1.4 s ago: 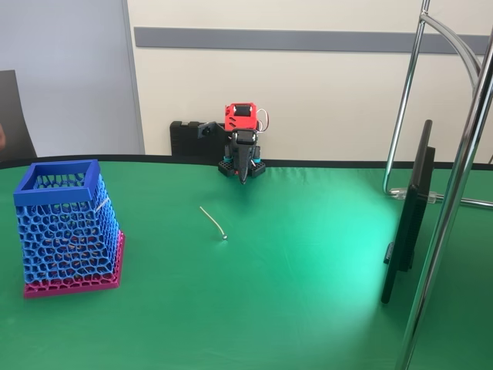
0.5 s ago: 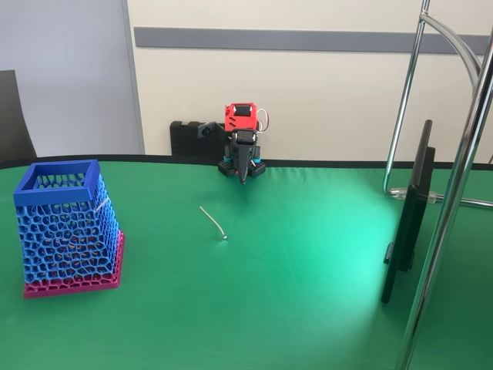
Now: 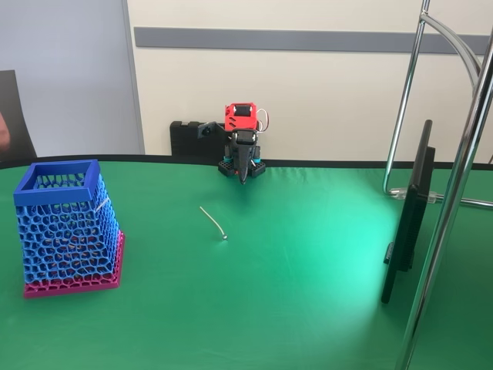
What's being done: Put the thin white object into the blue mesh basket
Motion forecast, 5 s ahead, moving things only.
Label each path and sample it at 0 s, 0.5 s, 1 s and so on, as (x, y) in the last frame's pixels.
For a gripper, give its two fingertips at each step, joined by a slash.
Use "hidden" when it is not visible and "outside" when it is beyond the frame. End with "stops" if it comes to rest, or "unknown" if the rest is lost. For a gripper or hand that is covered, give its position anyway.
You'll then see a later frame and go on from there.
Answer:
gripper: (243, 185)/(243, 185) (243, 185)/(243, 185) (243, 185)/(243, 185) (239, 183)/(239, 183) (236, 175)/(236, 175) (232, 184)/(232, 184) (225, 197)/(225, 197) (221, 208)/(221, 208) (221, 221)/(219, 221) (222, 228)/(215, 229) (226, 232)/(218, 233)

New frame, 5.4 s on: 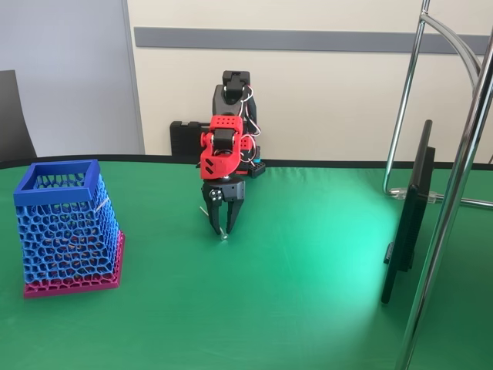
thin white wire with round metal end: (215, 223) (215, 223) (215, 222) (213, 218) (203, 203) (175, 174) (148, 137) (126, 126) (107, 125) (92, 122) (87, 135)
gripper: (227, 234)/(219, 236) (227, 237)/(219, 239) (227, 238)/(223, 238) (227, 237)/(226, 237) (222, 218)/(220, 218) (190, 189)/(188, 189) (167, 142)/(166, 141) (131, 130)/(129, 129) (114, 123)/(113, 122) (97, 121)/(96, 119) (92, 136)/(91, 135)

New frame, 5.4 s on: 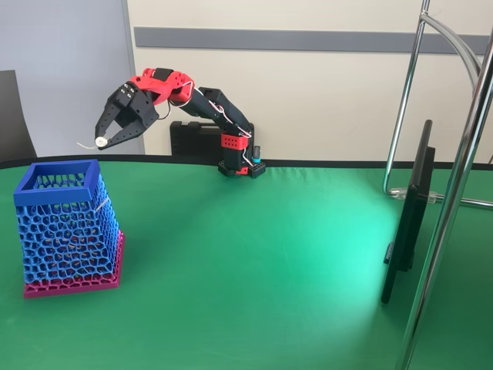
thin white wire with round metal end: (94, 145) (80, 139) (62, 122) (45, 109) (52, 127) hidden hidden hidden hidden hidden hidden
gripper: (96, 148)/(95, 147) (78, 144)/(77, 143) (60, 129)/(59, 128) (59, 135)/(37, 107) (55, 138)/(41, 115) (58, 131)/(57, 120) (85, 130)/(82, 118) (137, 120)/(133, 109) (186, 126)/(183, 121) (225, 143)/(225, 140) (241, 150)/(241, 149)

